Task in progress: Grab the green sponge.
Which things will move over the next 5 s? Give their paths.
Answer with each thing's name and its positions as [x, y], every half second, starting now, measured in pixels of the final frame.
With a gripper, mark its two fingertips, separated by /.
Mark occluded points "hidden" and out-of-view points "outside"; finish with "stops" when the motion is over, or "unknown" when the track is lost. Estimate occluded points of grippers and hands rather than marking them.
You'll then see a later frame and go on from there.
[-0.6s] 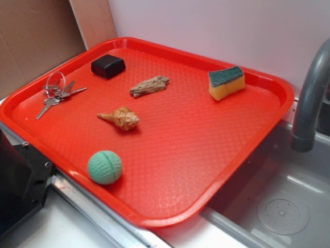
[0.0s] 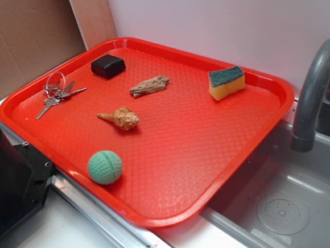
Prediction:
yellow and green sponge: [226, 83] [226, 83] [226, 83] [226, 83] [226, 83] [226, 83] [227, 83] [230, 85] [232, 85] [225, 72] [185, 8]
black robot gripper: outside outside outside [217, 11]/[250, 30] [207, 23]/[238, 43] [195, 37]/[222, 59] [193, 54]/[219, 78] [208, 75]/[233, 101] [217, 90]/[238, 114] [211, 84]/[226, 98] [174, 27]/[190, 33]

